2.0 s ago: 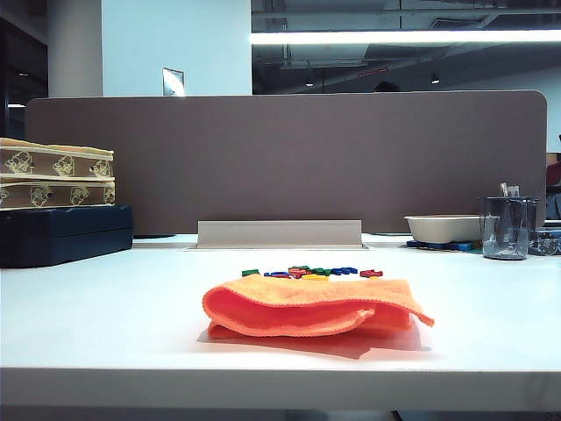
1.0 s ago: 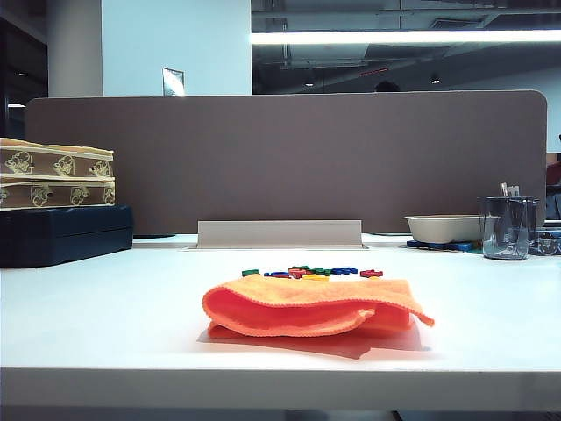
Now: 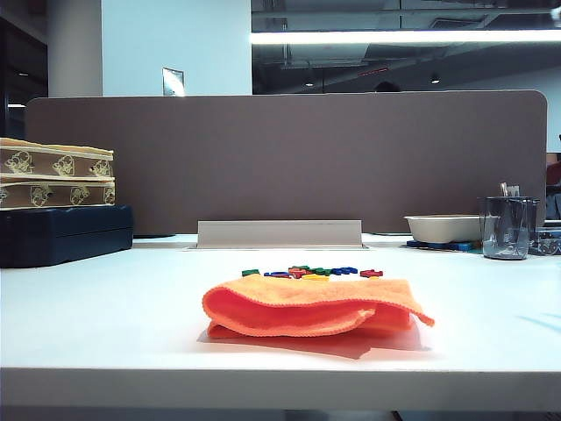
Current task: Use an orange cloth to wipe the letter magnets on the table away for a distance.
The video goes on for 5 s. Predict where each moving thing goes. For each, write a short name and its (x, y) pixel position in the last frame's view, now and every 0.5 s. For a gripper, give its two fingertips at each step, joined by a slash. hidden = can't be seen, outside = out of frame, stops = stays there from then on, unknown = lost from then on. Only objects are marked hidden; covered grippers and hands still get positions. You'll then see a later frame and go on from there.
orange cloth: (311, 308) (311, 308) (311, 308) (311, 308) (311, 308) (311, 308) (315, 306) (288, 249) (231, 192) (220, 238) (209, 256)
robot's right gripper: outside (497, 99)/(513, 105) (415, 165)/(440, 173) (347, 212)/(374, 212) (309, 233)/(348, 232) (277, 283)/(318, 279) (303, 315)/(328, 306) (270, 254)/(278, 253) (204, 158)/(213, 159) (203, 230)/(212, 230) (195, 247)/(204, 247)

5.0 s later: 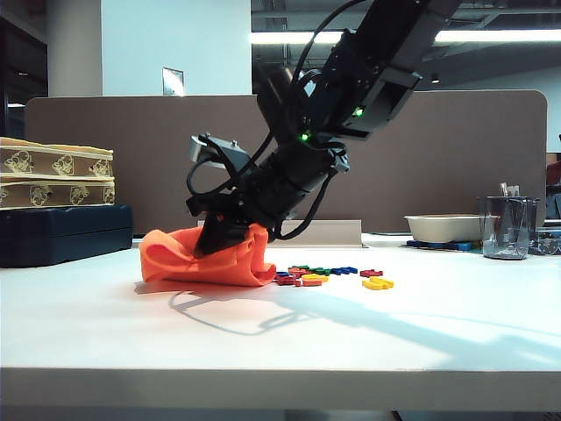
orange cloth: (209, 257) (245, 266) (268, 266) (339, 261) (408, 256) (485, 246) (464, 206) (339, 189) (251, 255) (286, 269) (357, 264)
yellow letter magnet: (377, 283) (377, 283) (377, 283) (378, 284) (381, 286) (381, 286) (381, 286) (381, 286) (381, 286) (381, 286) (414, 289)
yellow letter magnet: (315, 278) (326, 278) (340, 279) (371, 280) (388, 281) (392, 281) (392, 281) (392, 281) (392, 281) (394, 281) (423, 282)
orange letter i magnet: (309, 283) (320, 284) (326, 285) (330, 285) (330, 285) (330, 285) (330, 285) (330, 285) (330, 285) hidden hidden
red letter magnet: (371, 274) (371, 274) (371, 274) (389, 275) (417, 278) (424, 279) (424, 279) (424, 279) (424, 279) (424, 279) (437, 279)
red letter magnet: (286, 281) (308, 282) (325, 281) (348, 283) (354, 283) (356, 283) (356, 283) (356, 283) (356, 283) (366, 281) hidden
green letter magnet: (300, 268) hidden hidden hidden hidden hidden (497, 258) stops
blue letter magnet: (344, 271) (344, 271) (349, 270) (404, 269) (471, 268) (552, 268) (559, 268) stops
blue letter magnet: (279, 275) hidden hidden hidden hidden hidden (537, 264) stops
orange letter magnet: (296, 271) hidden hidden hidden hidden hidden (515, 260) stops
robot's right gripper: (195, 249)/(204, 249) (239, 277)/(248, 276) (258, 277)/(267, 276) (324, 275)/(329, 274) (397, 271)/(400, 271) (494, 271)/(496, 271) (458, 193)/(461, 194) (315, 165)/(316, 167) (213, 221)/(220, 223) (263, 293)/(271, 292) (347, 285)/(355, 283)

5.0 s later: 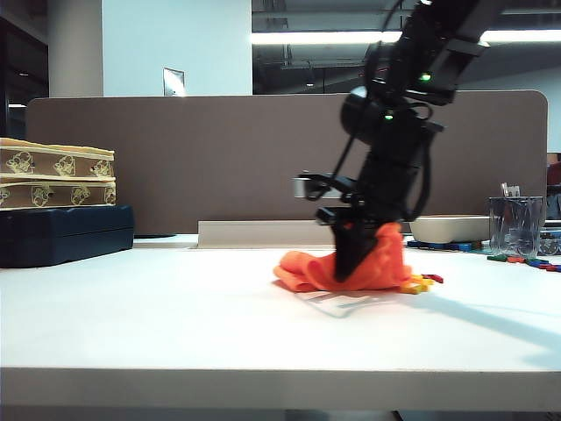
orange cloth: (349, 264) (451, 261) (526, 262) (515, 251) (476, 232) (396, 211) (395, 181) (371, 99) (339, 115) (336, 218) (332, 271)
yellow letter magnet: (412, 289) (436, 289) (436, 289) (435, 289) (430, 291) (390, 304) (386, 304) (386, 304) (386, 304) hidden hidden
yellow letter magnet: (419, 282) (466, 288) (466, 288) (466, 288) (460, 290) (425, 305) stops
red letter magnet: (431, 279) (509, 276) hidden hidden hidden (523, 265) stops
robot's right gripper: (341, 284)/(349, 283) (441, 286)/(453, 286) (534, 285)/(547, 286) (511, 263)/(529, 270) (440, 189)/(451, 195) (387, 116)/(387, 116) (390, 86)/(390, 86) outside outside (326, 137)/(326, 137) (343, 274)/(343, 274)

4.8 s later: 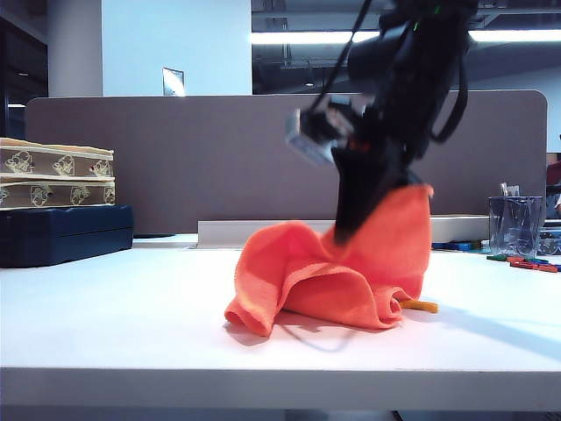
orange cloth: (333, 267) (330, 281) (367, 281) (450, 270) (525, 259) (520, 249) (450, 211) (359, 175) (338, 242) (379, 250) (436, 251)
yellow letter magnet: (420, 305) (423, 307) (442, 306) hidden hidden hidden hidden hidden hidden hidden hidden
robot's right gripper: (335, 235)/(335, 235) (362, 317)/(363, 317) (394, 314)/(394, 315) (475, 301)/(476, 301) outside (557, 273)/(557, 274) (453, 165)/(453, 165) (360, 79)/(360, 79) (348, 215)/(349, 215) (397, 235)/(398, 235) (454, 237)/(455, 237)

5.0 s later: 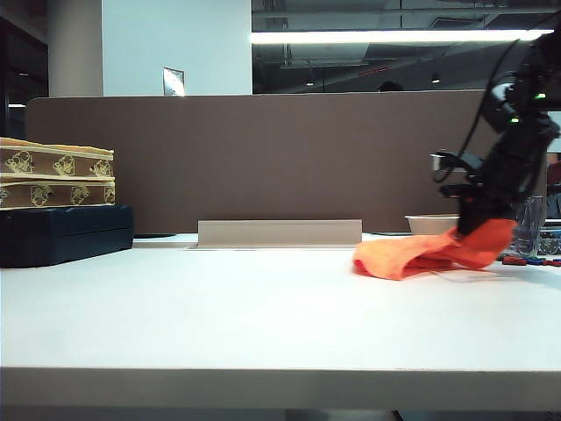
orange cloth: (436, 251) (493, 253) (474, 200) (390, 95) (511, 56) (545, 92) (510, 149) (435, 186) (399, 229) (394, 236) (381, 258)
red letter magnet: (514, 262) hidden (528, 262) stops
robot's right gripper: (454, 237)/(455, 237) (530, 241)/(531, 241) (465, 139)/(465, 139) outside outside outside outside (417, 83)/(417, 83) (390, 151)/(402, 156) (390, 122)/(408, 130) (397, 80)/(427, 92)

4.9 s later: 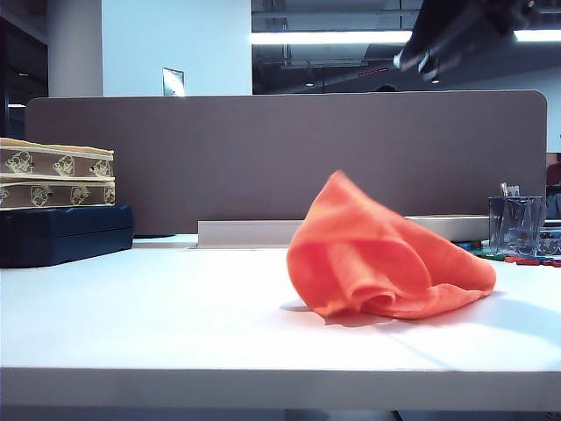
robot's right gripper: (403, 56)/(422, 64) (411, 76)/(442, 86) outside outside outside outside outside outside outside outside outside

